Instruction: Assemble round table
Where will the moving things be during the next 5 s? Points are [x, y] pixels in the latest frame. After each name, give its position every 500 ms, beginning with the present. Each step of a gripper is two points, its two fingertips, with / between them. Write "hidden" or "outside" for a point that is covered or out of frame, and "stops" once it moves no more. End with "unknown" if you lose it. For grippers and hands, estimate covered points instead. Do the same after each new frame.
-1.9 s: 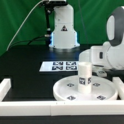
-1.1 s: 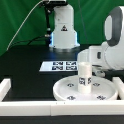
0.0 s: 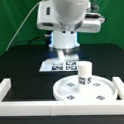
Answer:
white cross-shaped table base: [62, 58] [54, 68] [54, 68] [54, 68] [54, 68] [54, 68] [54, 68] [53, 68] [52, 68] [51, 63] [47, 50]
gripper: [66, 32]/[71, 32] [67, 32]/[71, 32] [48, 37]/[61, 38] [46, 37]/[64, 38] [44, 47]/[60, 49] [44, 54]/[59, 56] [45, 57]/[61, 59] [45, 62]/[60, 65] [49, 63]/[55, 64] [50, 62]/[55, 63] [45, 44]/[50, 45]

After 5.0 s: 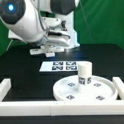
white cross-shaped table base: [47, 50] [44, 50] [39, 51] [35, 52] [27, 52] [31, 64] [32, 65] [27, 68] [23, 71] [23, 73] [26, 78]
gripper: [45, 44]/[50, 45] [43, 45]/[48, 46] [39, 42]/[44, 42] [32, 48]/[38, 48] [25, 49]/[31, 50] [29, 60]/[36, 61] [30, 62]/[37, 63] [27, 67]/[33, 68] [23, 68]/[29, 69] [19, 72]/[25, 73] [25, 76]/[31, 77]

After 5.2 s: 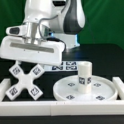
white cross-shaped table base: [25, 81] [24, 90] stops
gripper: [22, 75]/[33, 77] [19, 73]/[39, 76] [23, 67]/[44, 67] [21, 69]/[44, 69] [22, 68]/[45, 66] [28, 69]/[51, 65] [18, 76]/[41, 72] [16, 79]/[39, 75] [8, 87]/[31, 85] [10, 91]/[33, 91] [11, 95]/[33, 94]

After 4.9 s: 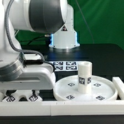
white cross-shaped table base: [24, 90] [24, 89] [25, 90] [25, 90] [25, 90] [25, 90] [27, 88] [25, 89] [25, 89] [24, 89] [27, 83]
gripper: [11, 95]/[33, 94] [12, 92]/[34, 91] [11, 92]/[33, 92] [11, 93]/[33, 92] [13, 92]/[34, 91] [13, 92]/[34, 92] [15, 85]/[37, 84] [17, 88]/[38, 87] [16, 92]/[37, 91] [17, 92]/[33, 91] [21, 85]/[36, 84]

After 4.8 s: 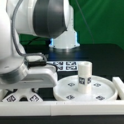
white cross-shaped table base: [24, 90] [31, 74] [39, 59] [52, 52] [68, 49] [84, 51] [85, 56] [85, 60] [84, 60] [85, 60] [86, 60]
gripper: [18, 92]/[33, 91] [29, 63]/[45, 62] [27, 59]/[44, 59] [55, 49]/[71, 48] [68, 49]/[84, 49] [78, 52]/[93, 52] [78, 56]/[93, 57] [78, 61]/[93, 62] [78, 61]/[93, 62] [81, 61]/[91, 64] [83, 60]/[88, 64]

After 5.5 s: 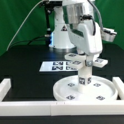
gripper: [82, 60]/[89, 65] [80, 52]/[99, 54] [78, 54]/[100, 52] [78, 55]/[99, 51] [78, 59]/[95, 53] [77, 65]/[93, 60] [79, 64]/[91, 61] [78, 64]/[93, 62] [78, 63]/[93, 63] [81, 62]/[90, 65] [80, 57]/[95, 59]

